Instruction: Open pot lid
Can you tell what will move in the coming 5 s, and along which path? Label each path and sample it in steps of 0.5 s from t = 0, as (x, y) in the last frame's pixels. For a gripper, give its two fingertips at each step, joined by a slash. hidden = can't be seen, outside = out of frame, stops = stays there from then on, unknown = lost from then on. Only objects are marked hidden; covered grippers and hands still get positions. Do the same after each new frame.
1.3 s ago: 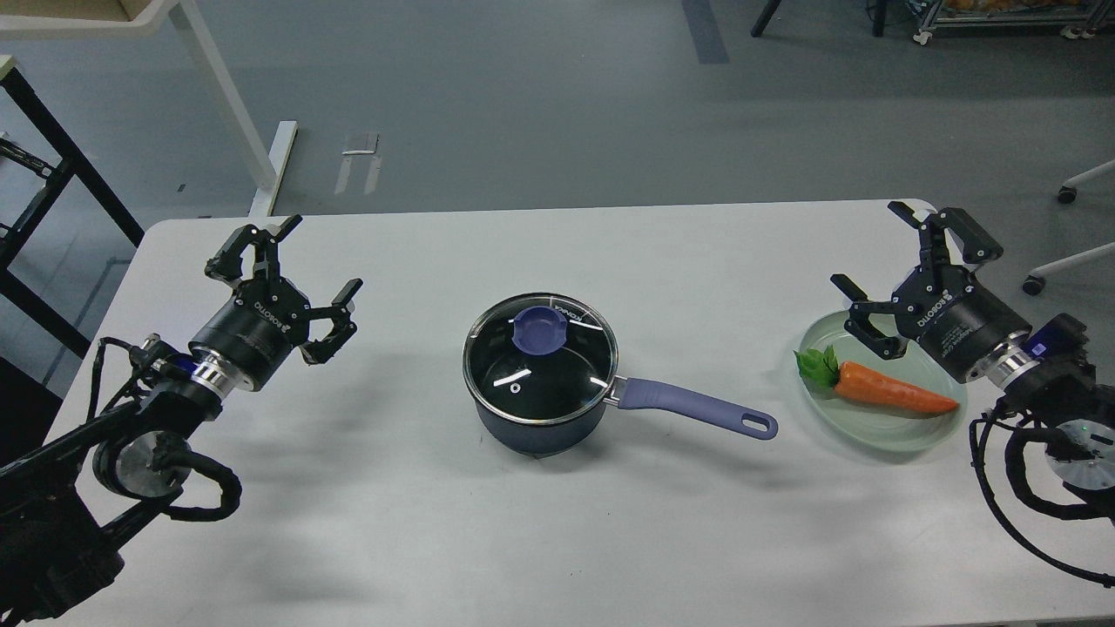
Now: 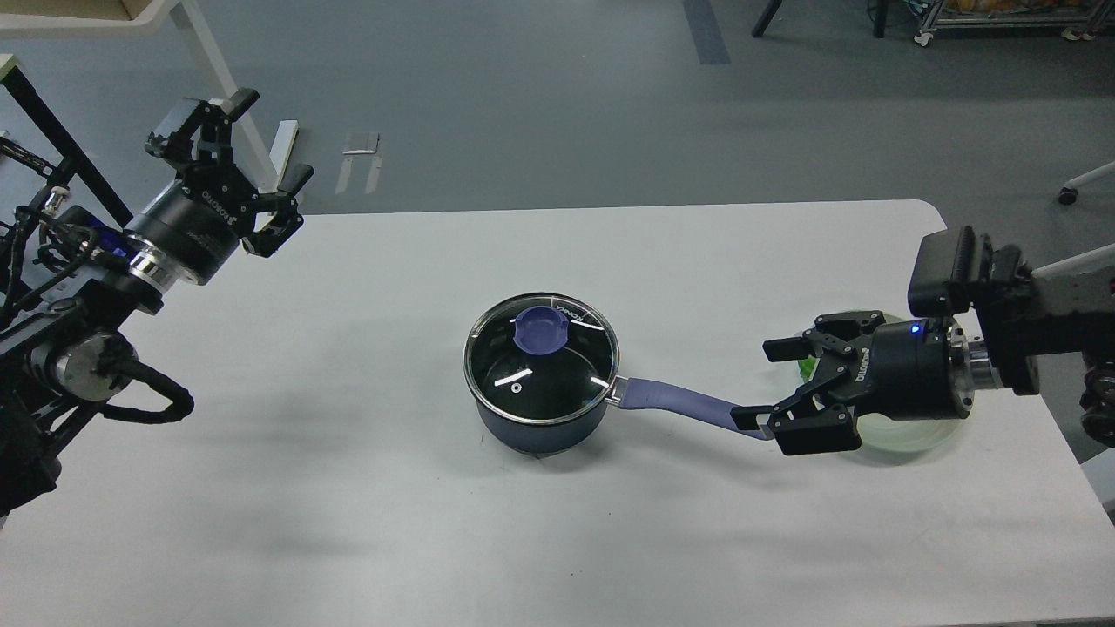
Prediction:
glass lid with blue knob: (540, 357) (540, 357) (540, 357) (541, 357) (541, 356) (541, 355) (540, 355) (541, 356) (542, 355) (527, 320) (414, 350)
robot's left gripper: (251, 93)/(303, 163) (302, 93)/(349, 165) (311, 95)/(358, 166) (327, 98)/(370, 170) (470, 173)/(456, 206) (550, 289)/(512, 227) (577, 348)/(548, 278) (567, 357)/(538, 292) (575, 345)/(565, 321) (555, 301)/(543, 276) (389, 284)/(374, 260)
robot's right gripper: (738, 419)/(768, 361) (711, 444)/(733, 389) (708, 437)/(724, 398) (699, 438)/(710, 412) stops

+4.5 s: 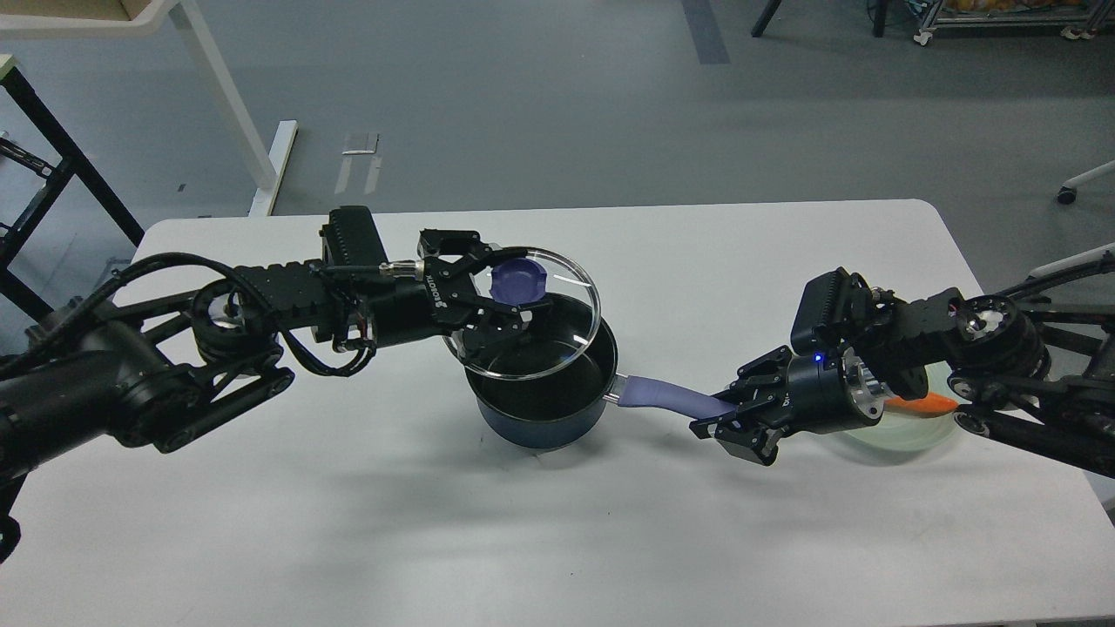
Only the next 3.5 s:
glass lid with blue knob: (521, 313) (406, 353) (300, 391) (302, 400) stops
robot's left gripper: (548, 296)/(536, 271) (379, 291)/(364, 267) (322, 370)/(303, 349) (327, 395)/(286, 352) (328, 314)/(277, 280) (293, 118)/(296, 180) (266, 103)/(305, 171) (276, 110)/(315, 179)
robot's right gripper: (700, 436)/(708, 418) (700, 436)/(707, 418) (700, 436)/(707, 418) (699, 436)/(707, 417) (700, 436)/(708, 417) (699, 438)/(709, 416) (703, 456)/(725, 406) (705, 323)/(744, 288)

